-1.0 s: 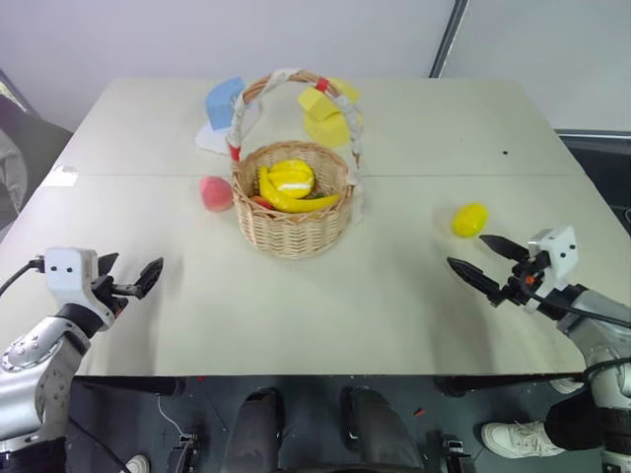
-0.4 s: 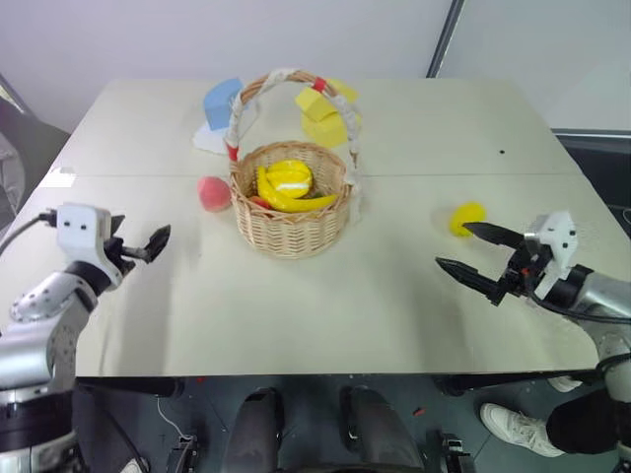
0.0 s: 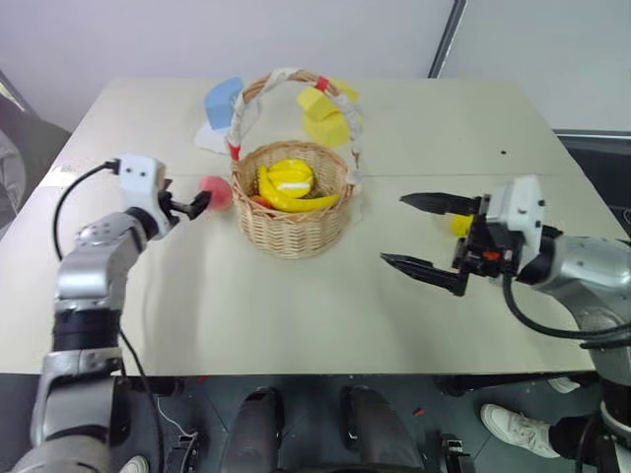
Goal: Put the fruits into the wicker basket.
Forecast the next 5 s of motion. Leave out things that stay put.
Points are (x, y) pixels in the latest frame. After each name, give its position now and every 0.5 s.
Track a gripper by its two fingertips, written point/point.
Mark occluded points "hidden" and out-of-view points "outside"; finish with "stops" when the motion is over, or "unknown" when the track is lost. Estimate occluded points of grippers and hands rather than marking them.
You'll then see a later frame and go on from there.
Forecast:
pink peach: (216, 193) (215, 191) (236, 178) (270, 159) (286, 184) (290, 189) (290, 189) (282, 191) (291, 188) (283, 188) (303, 183)
yellow lemon: (469, 220) hidden hidden hidden (469, 220) (472, 213) (477, 196) (293, 169) (300, 199) (290, 201) (309, 197)
wicker basket: (294, 183) (294, 183) (299, 183) (307, 183) (296, 183) (296, 183) (294, 183) (285, 183) (296, 183) (285, 183) (311, 178)
left gripper: (173, 179)/(210, 191) (196, 180)/(229, 197) (223, 168)/(254, 185) (255, 148)/(293, 169) (299, 165)/(329, 204) (313, 185)/(339, 231) (288, 188)/(315, 231) (223, 201)/(254, 233) (228, 195)/(262, 228) (249, 190)/(281, 224) (261, 198)/(292, 233)
right gripper: (381, 254)/(399, 199) (362, 256)/(380, 197) (365, 250)/(384, 197) (381, 236)/(404, 193) (445, 211)/(477, 192) (456, 209)/(491, 194) (460, 204)/(495, 185) (278, 185)/(309, 159) (277, 204)/(306, 162) (321, 153)/(359, 136) (366, 142)/(383, 140)

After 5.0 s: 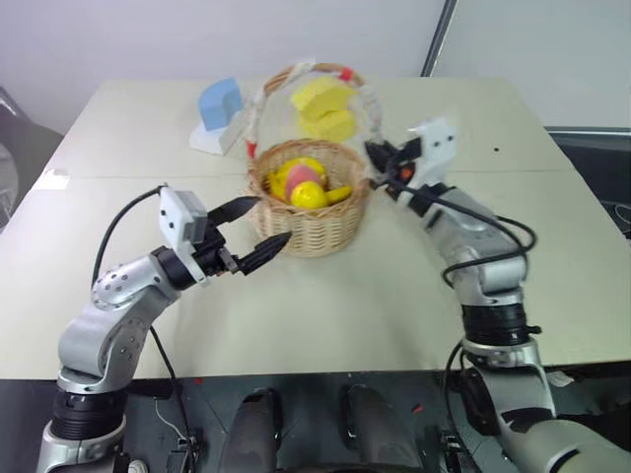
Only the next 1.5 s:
pink peach: (303, 183) (374, 175) (445, 167) (493, 164)
yellow lemon: (309, 197) (365, 181) (422, 165) (461, 157)
wicker basket: (311, 178) (380, 170) (449, 162) (495, 159)
left gripper: (261, 198)/(292, 233) (256, 203)/(287, 235) (251, 207)/(282, 237) (237, 215)/(269, 241)
right gripper: (366, 142)/(383, 140) (399, 174)/(427, 165) (432, 207)/(471, 191) (415, 243)/(455, 218)

